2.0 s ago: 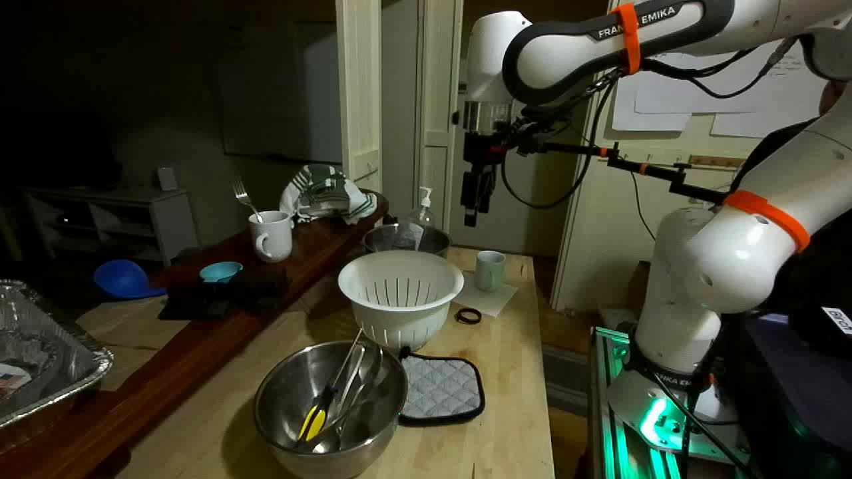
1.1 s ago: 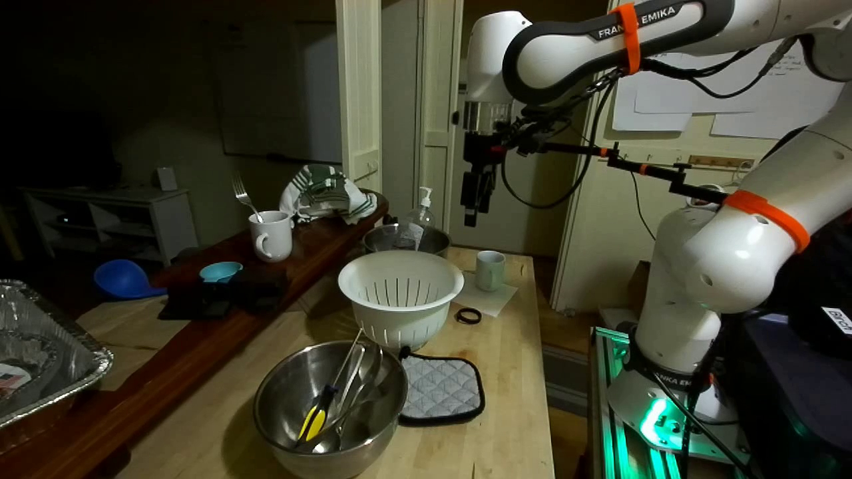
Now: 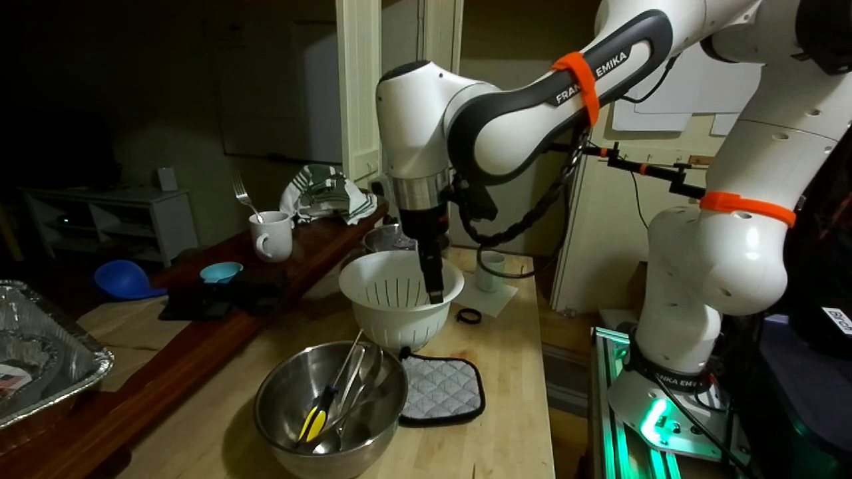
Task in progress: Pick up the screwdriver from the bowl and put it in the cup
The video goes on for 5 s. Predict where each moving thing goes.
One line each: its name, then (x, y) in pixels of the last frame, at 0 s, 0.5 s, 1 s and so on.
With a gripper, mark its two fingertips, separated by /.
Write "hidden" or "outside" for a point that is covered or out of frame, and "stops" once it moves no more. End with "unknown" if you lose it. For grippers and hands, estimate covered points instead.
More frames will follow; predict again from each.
yellow and black screwdriver: (328, 392) (328, 392) (328, 392) (328, 392) (328, 392) (326, 393) (321, 396) (323, 370) (347, 298) (382, 244) (394, 227)
gripper: (432, 269)/(437, 299) (420, 268)/(429, 300) (371, 288)/(395, 320) (357, 321)/(389, 347) (350, 320)/(381, 341) (348, 330)/(362, 339) (356, 336)/(359, 338) (362, 306)/(366, 309) (383, 236)/(386, 238) (432, 185)/(435, 188) (432, 182)/(436, 184)

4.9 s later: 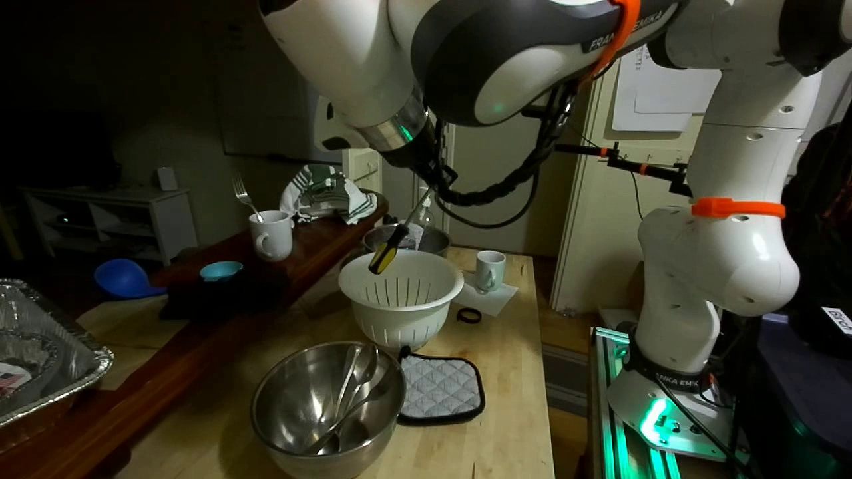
yellow and black screwdriver: (398, 236) (382, 202) (360, 169) (335, 145) (308, 139) (286, 139) (276, 152) (266, 162) (269, 176) (272, 190) (274, 201)
gripper: (433, 181)/(436, 184) (414, 150)/(418, 152) (362, 88)/(367, 90) (353, 77)/(357, 79) (308, 60)/(312, 62) (297, 92)/(301, 94) (288, 114)/(292, 115) (275, 111)/(279, 112) (275, 121)/(279, 123) (278, 142)/(282, 143) (272, 149)/(276, 150)

